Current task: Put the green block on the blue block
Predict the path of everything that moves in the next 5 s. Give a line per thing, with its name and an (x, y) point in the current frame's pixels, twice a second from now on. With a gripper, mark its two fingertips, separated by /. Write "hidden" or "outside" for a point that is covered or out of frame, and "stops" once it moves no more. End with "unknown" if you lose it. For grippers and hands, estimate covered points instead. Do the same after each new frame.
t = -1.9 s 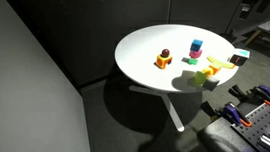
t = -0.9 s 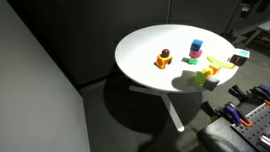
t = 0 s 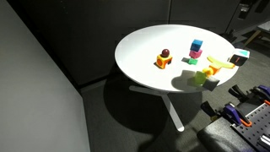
gripper: (259, 13)/(243, 19) (253, 10)/(238, 16) (242, 10)/(227, 15) (233, 20)/(218, 25) (225, 27)/(211, 32) (222, 32)/(209, 37) (222, 32)/(209, 37) (221, 36)/(209, 41) (215, 42)/(205, 47) (208, 48)/(199, 54) (203, 55)/(196, 61)

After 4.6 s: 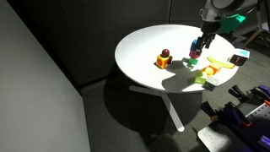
light green block: (200, 78) (200, 78) (200, 78) (200, 78) (200, 78) (201, 77) (201, 77) (203, 73) (205, 67) (208, 58) (209, 50)
gripper: (207, 49)/(198, 55) (203, 56)/(196, 63) (202, 62)/(197, 70) (204, 67)/(200, 75) (204, 69)/(201, 78) (203, 71)/(201, 79) (203, 73)/(202, 79) (206, 69)/(204, 74) (209, 63)/(206, 68) (212, 54)/(208, 59) (214, 46)/(209, 50)

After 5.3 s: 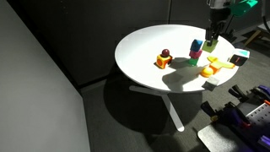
light green block: (210, 46) (209, 41) (208, 38) (205, 37) (202, 36) (200, 36) (199, 37) stops
gripper: (215, 42)/(210, 46) (216, 36)/(211, 39) (214, 35)/(207, 37) (210, 34)/(204, 37) (207, 34)/(201, 36) (206, 33)/(199, 36) (204, 34)/(198, 36) (203, 34)/(197, 37) (203, 35)/(197, 37) (205, 34)/(196, 37) (206, 33)/(195, 36)

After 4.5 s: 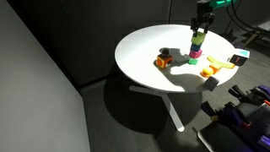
gripper: (205, 33)/(196, 37) (206, 32)/(195, 36) (206, 30)/(195, 33) (208, 27)/(196, 31) (214, 27)/(200, 31) (224, 26)/(208, 31) (232, 20)/(215, 25) (240, 14)/(222, 19) (248, 10)/(229, 15) (252, 9)/(233, 14) (253, 10)/(234, 15)

